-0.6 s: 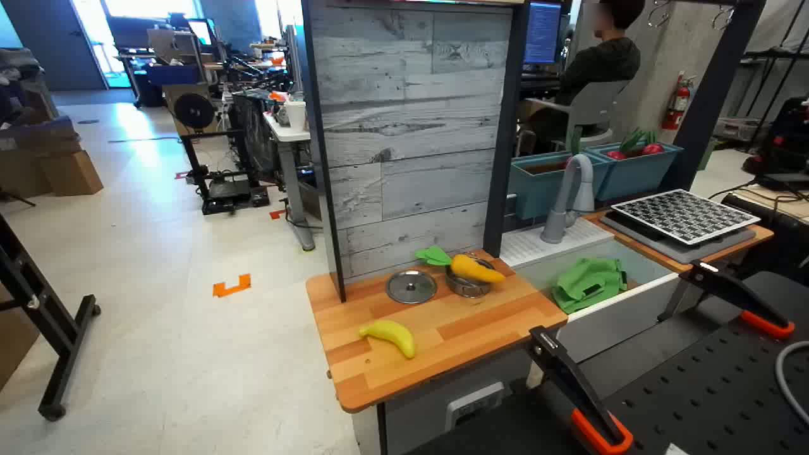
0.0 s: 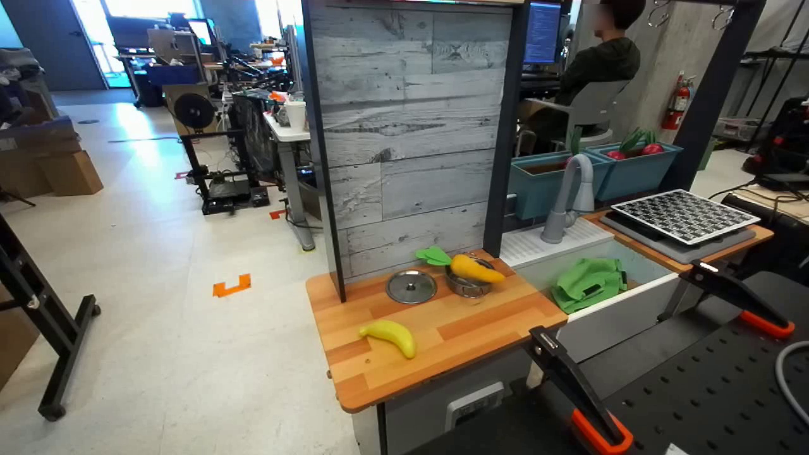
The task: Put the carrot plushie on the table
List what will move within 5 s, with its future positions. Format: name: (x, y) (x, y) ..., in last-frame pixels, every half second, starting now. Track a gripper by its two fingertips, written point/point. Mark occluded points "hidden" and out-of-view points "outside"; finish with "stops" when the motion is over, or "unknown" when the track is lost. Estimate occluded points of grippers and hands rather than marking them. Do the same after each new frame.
gripper: outside (692, 28)/(640, 23) (661, 114)/(616, 123) (615, 161)/(570, 174) (559, 187)/(514, 200) (518, 219)/(474, 231) (505, 244)/(463, 257) (494, 258)/(454, 271) (488, 268)/(462, 277) (478, 273)/(476, 274) (478, 273)/(477, 273)

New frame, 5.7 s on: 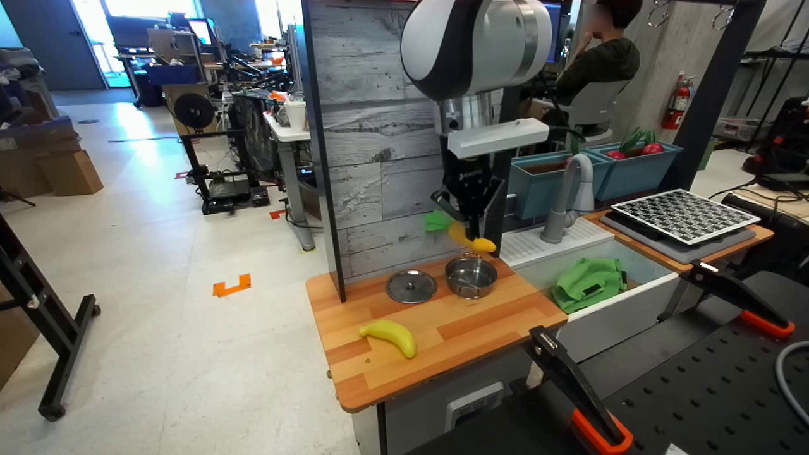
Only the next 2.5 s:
orange carrot plushie: (460, 233) (425, 244) (411, 279) (408, 307) stops
gripper: (475, 237)/(474, 238) (441, 242)/(440, 243) (430, 280)/(429, 281) (427, 309)/(425, 310) (431, 298)/(411, 317) (440, 276)/(404, 309)

